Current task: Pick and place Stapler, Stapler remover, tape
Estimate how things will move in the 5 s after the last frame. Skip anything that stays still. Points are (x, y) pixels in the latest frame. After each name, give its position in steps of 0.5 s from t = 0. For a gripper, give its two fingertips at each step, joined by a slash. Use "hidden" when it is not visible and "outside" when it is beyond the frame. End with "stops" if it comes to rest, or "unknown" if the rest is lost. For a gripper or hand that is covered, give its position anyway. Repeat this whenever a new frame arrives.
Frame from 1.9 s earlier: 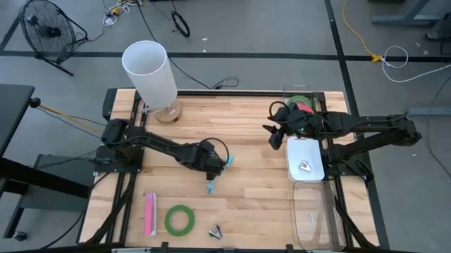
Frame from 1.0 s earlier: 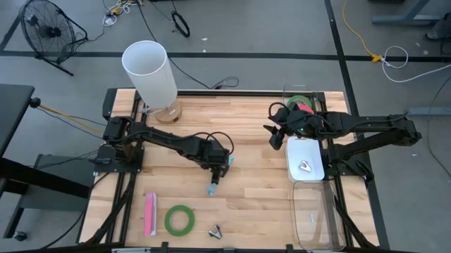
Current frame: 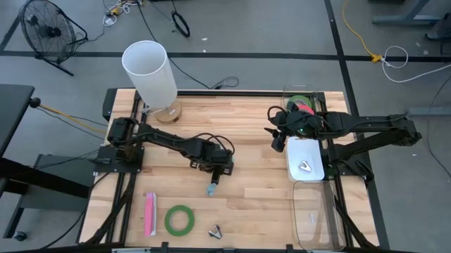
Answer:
black stapler: (218, 169) (218, 169) (215, 167) (224, 160) (236, 164) (241, 165) (240, 164) (241, 166) (241, 170) stops
robot's left gripper: (213, 171)/(221, 172) (217, 171)/(224, 174) (214, 169)/(218, 172) (226, 162)/(230, 166) (236, 164)/(239, 169) (239, 165)/(242, 170) (237, 167)/(239, 172) stops
robot's right gripper: (265, 128)/(268, 121) (265, 128)/(268, 121) (266, 127)/(269, 120) (264, 140)/(265, 132) (260, 157)/(257, 149) (254, 168)/(251, 158) (251, 163)/(248, 154) (248, 154)/(247, 143) (251, 163)/(248, 153) stops

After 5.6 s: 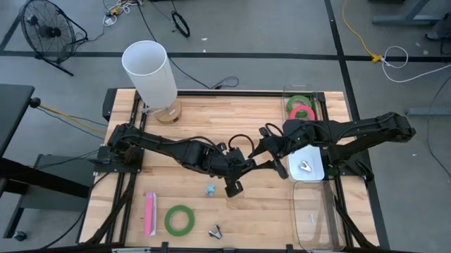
black stapler: (242, 169) (244, 168) (246, 167) (253, 164) (276, 160) (297, 171) (310, 190) (314, 196) (314, 196) (314, 198) (314, 202)
robot's left gripper: (240, 168)/(242, 174) (242, 168)/(244, 173) (242, 168)/(243, 173) (240, 166)/(244, 178) (238, 168)/(243, 183) (237, 174)/(241, 188) (236, 179)/(239, 195) (236, 176)/(240, 192) stops
robot's right gripper: (252, 167)/(249, 158) (250, 171)/(247, 161) (244, 170)/(242, 164) (247, 167)/(245, 161) (279, 163)/(278, 157) (298, 173)/(298, 167) (309, 195)/(309, 189) (312, 199)/(313, 194) (310, 198)/(312, 193) (311, 200)/(312, 195) (309, 207)/(314, 191)

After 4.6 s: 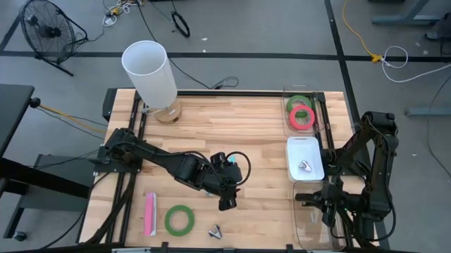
robot's left gripper: (237, 174)/(240, 189) (237, 174)/(240, 189) (237, 173)/(241, 189) (223, 176)/(229, 188) (207, 187)/(216, 195) (205, 186)/(213, 194) (204, 186)/(212, 194) (204, 187)/(207, 191) (214, 185)/(217, 189) (256, 177)/(259, 182) (271, 175)/(273, 181)
robot's right gripper: (310, 202)/(313, 193) (311, 207)/(315, 192) (310, 203)/(312, 190) (302, 193)/(304, 179) (300, 189)/(302, 175) (299, 191)/(301, 177) (299, 193)/(300, 179) (298, 193)/(300, 179) (298, 192)/(299, 178) (290, 192)/(291, 177) (280, 184)/(284, 168)

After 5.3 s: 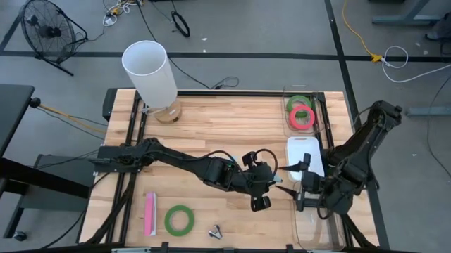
light blue staple remover: (276, 180) (275, 182) (277, 175) (297, 150) (306, 145) (305, 146) (293, 150) stops
robot's left gripper: (273, 176)/(274, 181) (272, 177)/(274, 182) (270, 175)/(272, 185) (243, 175)/(246, 187) (235, 172)/(239, 183) (237, 171)/(241, 182) (238, 157)/(243, 167) (227, 142)/(235, 149) (231, 153)/(239, 159) (228, 163)/(236, 168) (230, 165)/(233, 168)
robot's right gripper: (275, 185)/(278, 169) (271, 183)/(271, 183) (272, 179)/(272, 178) (295, 153)/(295, 152) (307, 146)/(307, 146) (308, 151)/(310, 148) (306, 151)/(308, 147) (302, 149)/(304, 145) (296, 155)/(298, 151) (293, 160)/(294, 155) (293, 160)/(294, 155)

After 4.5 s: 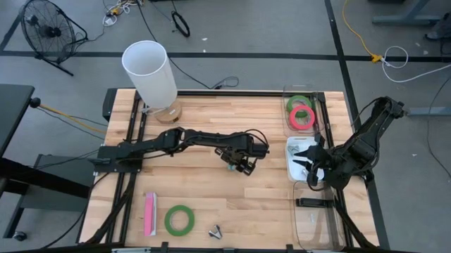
teal staple remover: (231, 164) (232, 167) hidden hidden (273, 182) (274, 181) (274, 177) (275, 174) (284, 163) (299, 150) (299, 160)
robot's left gripper: (228, 163)/(236, 168) (230, 165)/(233, 168) (236, 164)/(238, 168) (262, 171)/(263, 176) (273, 179)/(273, 184) (273, 176)/(273, 182) (275, 177)/(275, 183) (271, 175)/(271, 184) (255, 166)/(256, 175) (242, 164)/(243, 172) (242, 163)/(243, 171)
robot's right gripper: (293, 160)/(294, 155) (293, 160)/(294, 155) (292, 162)/(292, 158) (285, 171)/(285, 166) (282, 177)/(281, 168) (279, 179)/(278, 167) (274, 181)/(273, 170) (273, 177)/(273, 177) (285, 165)/(285, 165) (302, 152)/(302, 152) (304, 152)/(304, 151)

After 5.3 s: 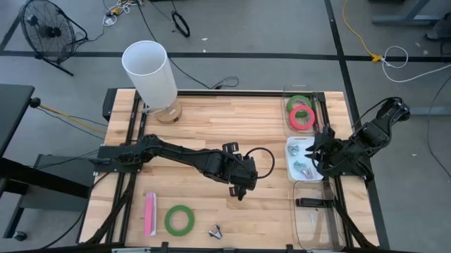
robot's left gripper: (242, 163)/(243, 171) (239, 163)/(240, 171) (223, 167)/(225, 175) (205, 192)/(207, 198) (178, 207)/(180, 213) (183, 213)/(185, 218) (189, 214)/(189, 220) (192, 214)/(190, 222) (186, 209)/(182, 218) (189, 202)/(185, 211) (191, 201)/(187, 210)
robot's right gripper: (305, 155)/(306, 151) (304, 157)/(304, 154) (293, 188)/(292, 184) (293, 211)/(292, 207) stops

